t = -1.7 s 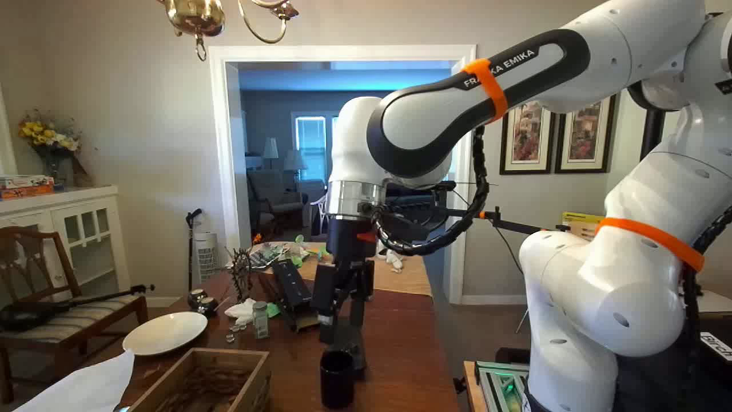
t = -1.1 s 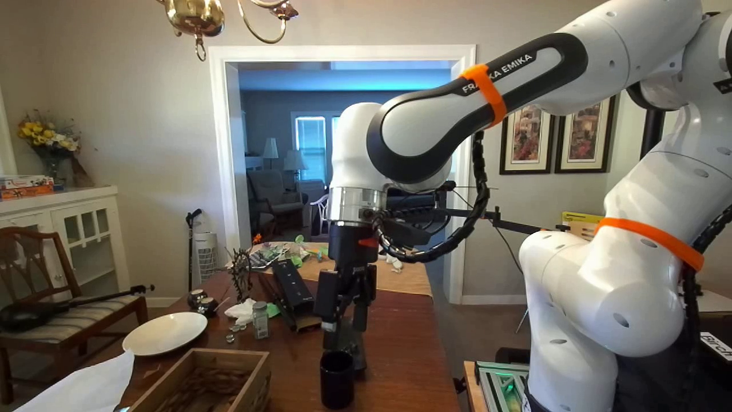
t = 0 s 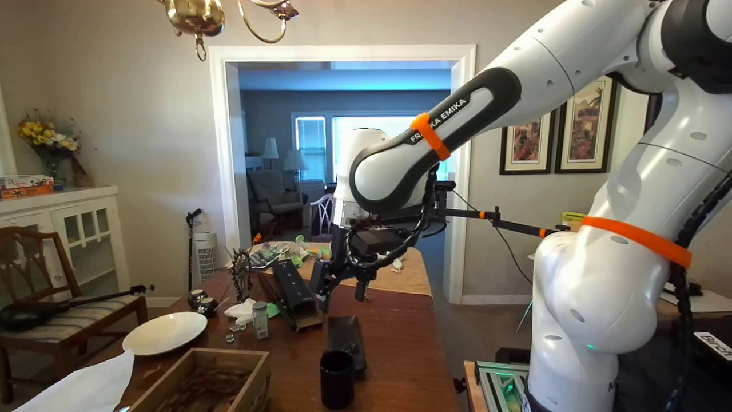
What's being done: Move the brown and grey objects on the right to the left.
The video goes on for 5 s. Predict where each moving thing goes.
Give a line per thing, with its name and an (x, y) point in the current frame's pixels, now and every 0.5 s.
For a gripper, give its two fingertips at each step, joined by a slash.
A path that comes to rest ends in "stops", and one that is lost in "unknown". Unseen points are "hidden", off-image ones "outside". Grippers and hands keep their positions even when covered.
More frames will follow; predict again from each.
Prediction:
gripper: (358, 300)/(325, 311) (359, 300)/(325, 311) (360, 295)/(326, 298) (365, 296)/(332, 298) (364, 297)/(332, 298) (370, 289)/(339, 287) (372, 285)/(344, 285) (382, 278)/(356, 281) stops

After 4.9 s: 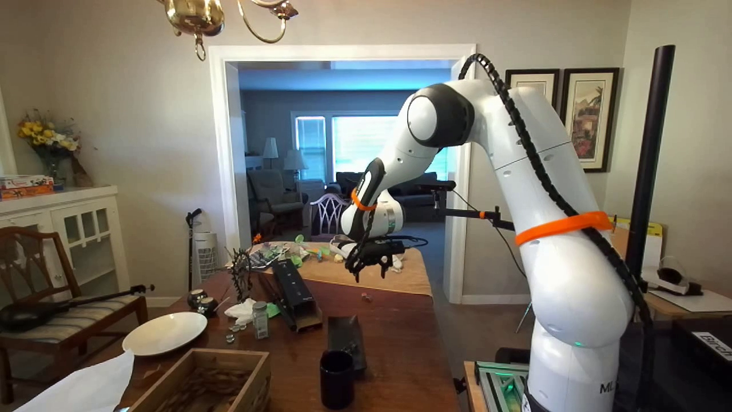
gripper: (382, 277)/(359, 281) (384, 279)/(362, 283) (383, 278)/(362, 282) (380, 283)/(360, 287) (380, 285)/(361, 289) (380, 289)/(362, 294) (379, 291)/(362, 297) (377, 294)/(361, 299) (374, 297)/(369, 299) (370, 299)/(366, 300) (371, 304)/(366, 306)

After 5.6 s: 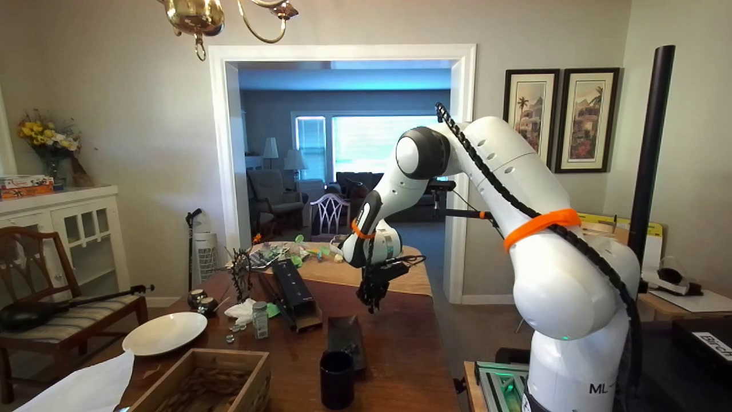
small grey object: hidden hidden hidden (364, 296) (364, 296) (364, 296) (364, 297) (364, 297) (365, 298) (374, 300) (382, 302)
gripper: (377, 310)/(372, 312) (378, 312)/(370, 317) (381, 305)/(363, 316) (373, 296)/(355, 306) (372, 293)/(354, 301) (374, 288)/(357, 295) (372, 291)/(356, 298) (369, 294)/(363, 297) (370, 295)/(364, 297) (377, 298)/(371, 301) (386, 299)/(381, 301)

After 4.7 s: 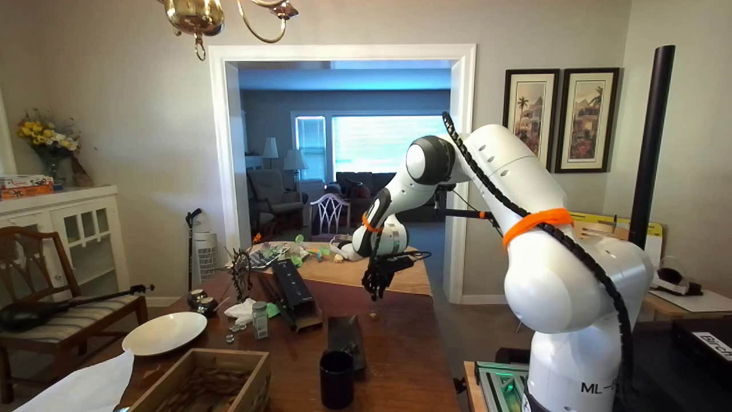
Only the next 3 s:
small grey object: (377, 299) (385, 303) (385, 311) (385, 316) stops
gripper: (381, 297)/(375, 300) (388, 300)/(383, 303) (392, 306)/(386, 310) (395, 302)/(381, 313) (395, 297)/(380, 308) (394, 288)/(381, 297) (392, 282)/(382, 288)

